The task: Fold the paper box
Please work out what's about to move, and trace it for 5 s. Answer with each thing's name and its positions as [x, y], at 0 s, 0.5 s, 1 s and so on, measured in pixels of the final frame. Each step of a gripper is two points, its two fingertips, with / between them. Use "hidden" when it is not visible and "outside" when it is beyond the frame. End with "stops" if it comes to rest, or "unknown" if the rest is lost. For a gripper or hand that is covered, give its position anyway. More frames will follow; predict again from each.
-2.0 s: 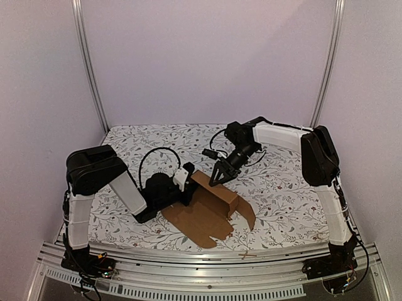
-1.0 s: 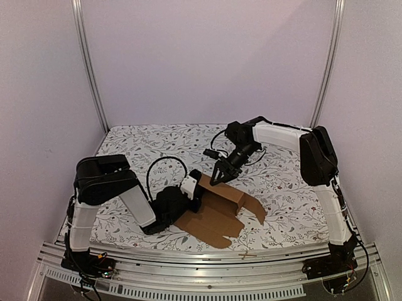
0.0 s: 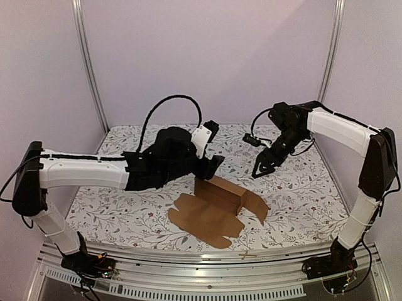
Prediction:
brown cardboard box: [217, 209] [217, 209] [213, 209] [209, 208] [208, 208] [209, 209] [208, 210] [207, 209] [208, 209] [207, 206] [212, 201]
robot's left gripper: [206, 148]/[222, 159] [196, 172]/[209, 180] [191, 176]/[203, 182] [169, 184]/[181, 188] [184, 155]/[199, 162] [200, 176]/[210, 184] [200, 178]/[209, 184] [200, 176]/[208, 180] [200, 179]/[207, 181] [197, 178]/[203, 178] [194, 176]/[200, 175]
robot's right gripper: [254, 177]/[261, 171] [262, 204]/[267, 194] [255, 203]/[259, 195] [239, 187]/[242, 183] [249, 183]/[253, 174] [261, 180]/[264, 174] [244, 200]/[245, 192] [236, 200]/[237, 191] [228, 197]/[230, 189] [219, 188]/[221, 184] [209, 178]/[212, 174]

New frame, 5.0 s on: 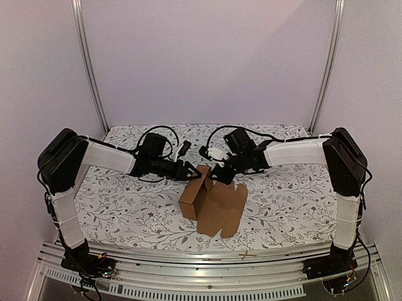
brown cardboard box: [212, 201] [212, 198] [210, 193] [211, 195] [241, 209] [248, 219] [244, 222] [249, 220] [252, 219] stops
robot's left gripper: [194, 176]/[200, 175] [194, 176]/[199, 175] [190, 172]/[194, 170] [189, 168]/[192, 165] [170, 163]/[175, 159] [163, 171]/[169, 167] [163, 171]/[168, 168] stops
robot's right gripper: [210, 178]/[213, 174] [209, 177]/[213, 169] [200, 172]/[202, 168] [202, 166]/[202, 166] [230, 185]/[230, 184] [233, 203]/[233, 201] [232, 210]/[232, 207] [235, 206]/[235, 205] [234, 203]/[234, 202] [238, 203]/[237, 197] [240, 205]/[240, 200]

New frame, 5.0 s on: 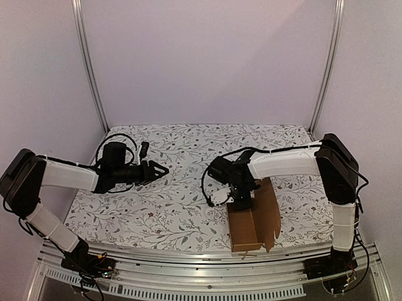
brown cardboard box: [253, 217] [251, 213] [249, 209] [249, 208] [249, 208] [249, 208] [249, 208] [246, 212] [227, 224] [219, 229] [219, 230]
robot's left gripper: [162, 174]/[168, 171] [162, 172]/[169, 169] [146, 145]/[166, 147] [156, 149]/[178, 155] [170, 150]/[195, 160] [174, 162]/[198, 173] [139, 172]/[165, 178] [144, 175]/[164, 177] [174, 174]/[189, 185] [160, 196]/[177, 199] [154, 195]/[170, 196]
robot's right gripper: [240, 205]/[240, 201] [239, 202]/[238, 198] [237, 176]/[238, 146] [281, 157]/[296, 132] [285, 166]/[301, 142] [288, 158]/[305, 136] [263, 168]/[275, 153] [257, 189]/[261, 185] [244, 185]/[244, 185] [239, 198]/[242, 190] [236, 225]/[229, 210]

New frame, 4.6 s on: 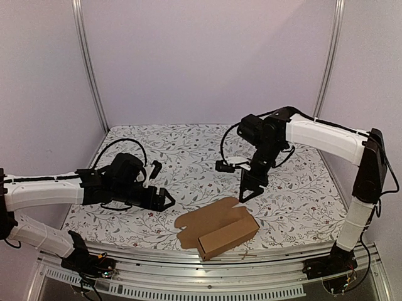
brown cardboard box: [219, 229] [220, 230] [220, 231] [219, 213] [219, 197] stops
robot's left gripper: [158, 200]/[175, 202] [153, 194]/[169, 194] [151, 196]/[167, 197] [155, 198]/[170, 200] [152, 177]/[167, 186] [169, 171]/[183, 183] [173, 172]/[184, 183] [167, 156]/[178, 169] [177, 157]/[185, 171] [185, 164]/[189, 178] [182, 160]/[188, 172]
robot's right gripper: [240, 202]/[241, 192] [236, 227]/[229, 213] [243, 245]/[238, 237] [236, 229]/[236, 228] [235, 228]/[234, 217] [225, 175]/[225, 160] [223, 179]/[223, 175] [229, 178]/[229, 178] stops

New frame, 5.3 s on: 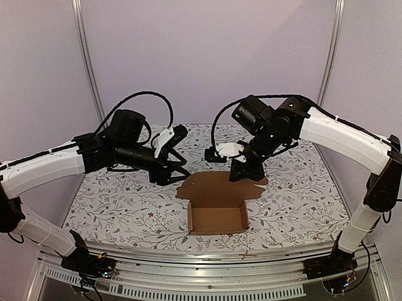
brown cardboard box: [219, 201] [217, 201] [217, 207] [217, 208] [218, 209] [221, 212] [223, 215] [223, 217] [222, 215] [221, 211] [222, 210]
robot's left gripper: [186, 164]/[191, 177] [194, 173]/[196, 186] [189, 167]/[191, 183] [184, 166]/[188, 180] [186, 174]/[188, 187] [197, 182]/[197, 191] [205, 189]/[205, 194] [210, 189]/[210, 189] [204, 188]/[205, 188] [200, 184]/[201, 184] [200, 180]/[201, 180]
robot's right gripper: [231, 179]/[231, 179] [230, 181]/[230, 181] [230, 185]/[230, 185] [231, 185]/[231, 185] [231, 186]/[231, 185] [234, 189]/[234, 189] [237, 193]/[237, 192] [236, 194]/[236, 192] [252, 177]/[253, 169] [262, 172]/[264, 167] [260, 180]/[260, 173]

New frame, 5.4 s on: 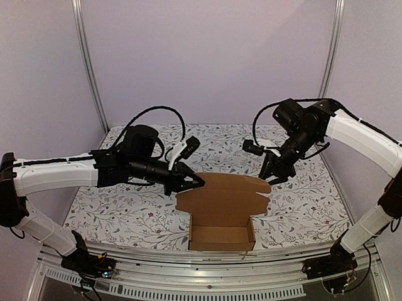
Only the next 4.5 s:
brown cardboard box: [223, 211] [222, 211] [221, 208] [221, 207] [222, 196] [221, 190] [215, 196] [212, 202] [209, 208] [209, 212]
robot's left gripper: [204, 182]/[204, 183] [202, 183]/[203, 183] [201, 182]/[201, 182] [200, 182]/[200, 182] [200, 178]/[200, 178] [202, 168]/[203, 168] [185, 171]/[185, 172] [183, 179]/[183, 179] [185, 180]/[185, 180] [187, 183]/[187, 183]
robot's right gripper: [261, 186]/[260, 179] [265, 189]/[264, 182] [267, 173]/[268, 163] [258, 176]/[259, 168] [252, 168]/[253, 167] [245, 156]/[248, 154] [275, 148]/[280, 142] [256, 165]/[256, 156] [254, 184]/[250, 173] [253, 190]/[247, 178]

